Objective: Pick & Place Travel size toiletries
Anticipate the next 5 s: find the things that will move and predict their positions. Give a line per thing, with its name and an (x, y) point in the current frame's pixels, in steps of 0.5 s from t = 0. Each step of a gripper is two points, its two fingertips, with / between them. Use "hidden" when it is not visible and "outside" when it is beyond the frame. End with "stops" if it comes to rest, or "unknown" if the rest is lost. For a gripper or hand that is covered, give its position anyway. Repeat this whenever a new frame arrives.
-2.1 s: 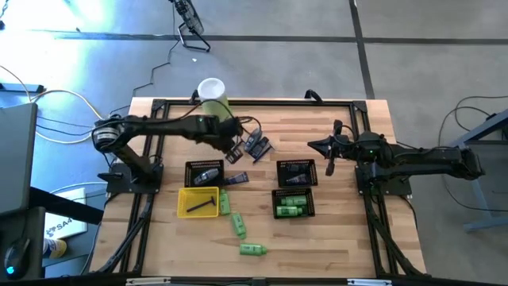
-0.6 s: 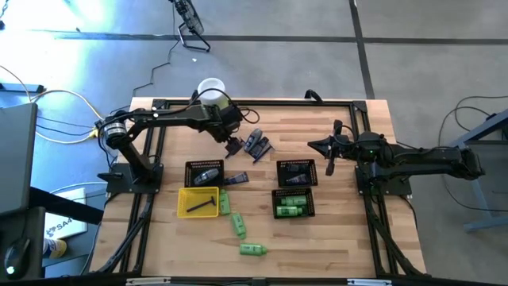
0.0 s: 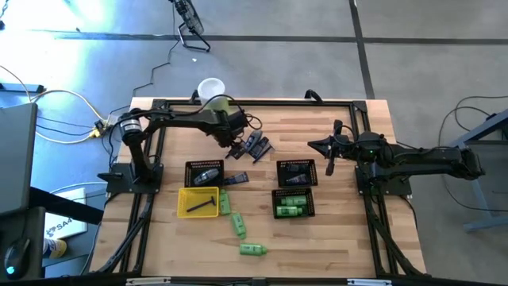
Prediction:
dark disposable razor: (233, 152) (233, 152) (233, 152) (231, 149) (233, 148) (234, 143) (225, 146) (209, 170) hidden hidden hidden
robot's left gripper: (229, 144)/(237, 152) (229, 146)/(237, 154) (230, 147)/(236, 153) (231, 148)/(233, 151) (233, 148)/(234, 149) (233, 144)/(234, 145) (223, 142)/(224, 143) (217, 171)/(218, 173) (203, 199)/(203, 200) (197, 204)/(197, 205) (198, 204)/(199, 207)

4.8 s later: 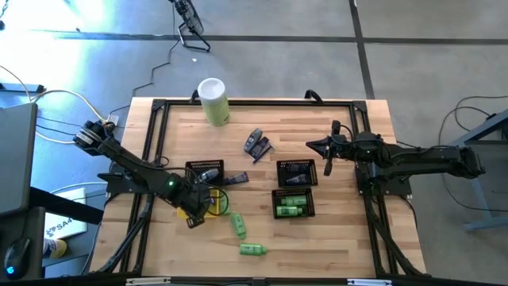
robot's left gripper: (198, 204)/(199, 207) (198, 204)/(199, 207) (204, 209)/(204, 209) (222, 195)/(222, 195) (244, 171)/(244, 172) (254, 171)/(254, 171) (263, 174)/(263, 174) (267, 173)/(267, 173) (267, 176)/(267, 176) (266, 170)/(268, 178) (265, 170)/(267, 181)

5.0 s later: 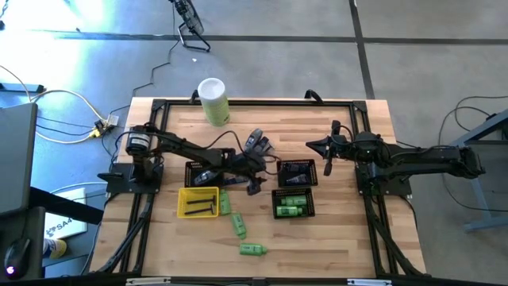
robot's left gripper: (265, 170)/(267, 181) (266, 173)/(267, 182) (267, 173)/(268, 183) (267, 175)/(268, 181) (267, 177)/(267, 180) (267, 178)/(267, 180) (262, 177)/(263, 179) (249, 174)/(250, 177) (227, 186)/(227, 188) (207, 198)/(207, 200) (202, 200)/(202, 202)

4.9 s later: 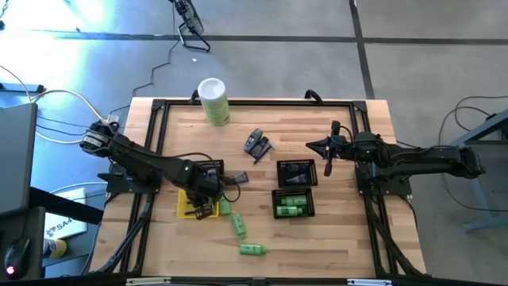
robot's left gripper: (202, 200)/(203, 202) (201, 198)/(203, 204) (209, 201)/(210, 205) (218, 202)/(218, 202) (225, 199)/(225, 199) (230, 185)/(231, 187) (230, 175)/(233, 188) (230, 176)/(232, 193) (238, 174)/(240, 192) (240, 172)/(241, 190) (239, 157)/(243, 174)

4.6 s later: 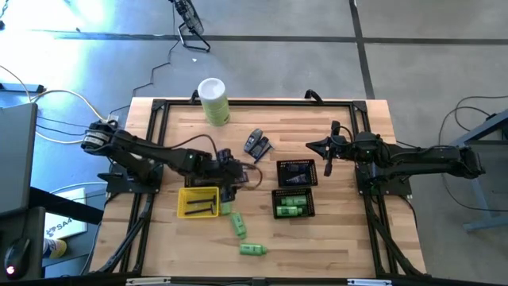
robot's left gripper: (240, 168)/(242, 186) (239, 157)/(243, 173) (239, 157)/(243, 173) (239, 157)/(244, 173) (239, 157)/(244, 173) (242, 157)/(248, 172) (238, 161)/(243, 176) (237, 164)/(242, 179) (235, 164)/(240, 179) (234, 172)/(239, 187) (232, 173)/(238, 187)

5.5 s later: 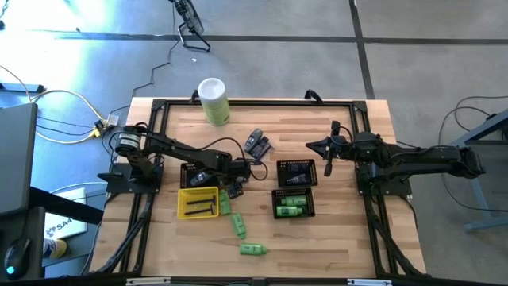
robot's left gripper: (232, 173)/(238, 187) (232, 173)/(237, 187) (233, 174)/(238, 188) (234, 176)/(238, 187) (234, 177)/(237, 186) (234, 178)/(237, 185) (234, 178)/(237, 185) (237, 177)/(239, 185) (237, 177)/(239, 184) (245, 175)/(247, 183) (247, 172)/(248, 180)

